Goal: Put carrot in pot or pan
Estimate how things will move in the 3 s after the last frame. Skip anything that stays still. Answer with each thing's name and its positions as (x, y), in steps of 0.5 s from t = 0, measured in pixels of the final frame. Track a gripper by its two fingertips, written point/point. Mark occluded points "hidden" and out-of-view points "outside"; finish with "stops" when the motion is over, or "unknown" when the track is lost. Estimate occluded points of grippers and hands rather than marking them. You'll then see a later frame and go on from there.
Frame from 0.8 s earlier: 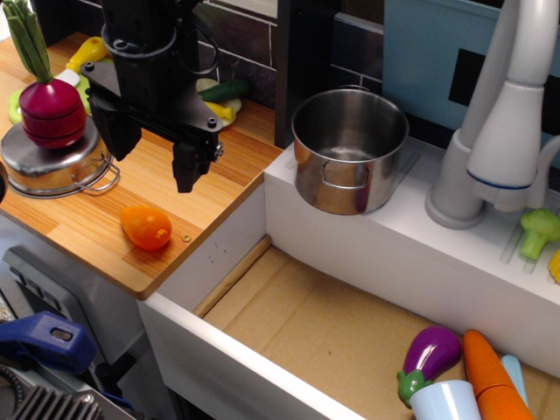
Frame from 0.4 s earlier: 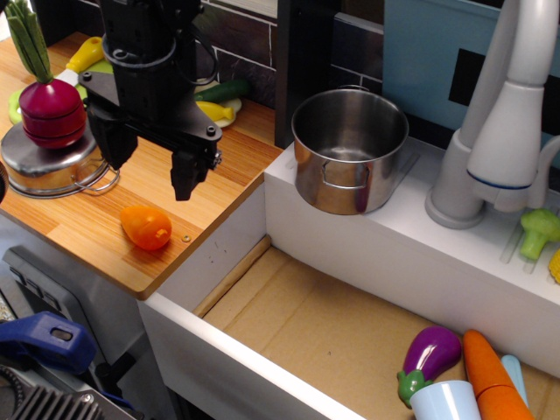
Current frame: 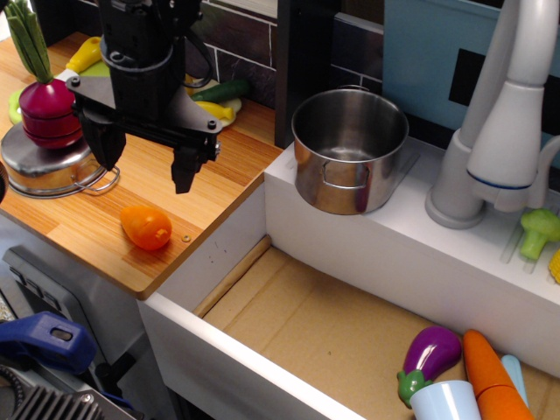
small orange carrot piece: (145, 227) (145, 227) (145, 227) (149, 227) (188, 192) (236, 148) (284, 103)
black robot gripper: (109, 170)/(182, 192) (113, 197)/(187, 211) (112, 220)/(184, 231) (121, 236)/(184, 245) (164, 203)/(220, 213) (213, 158)/(265, 169) (262, 114)/(309, 125)

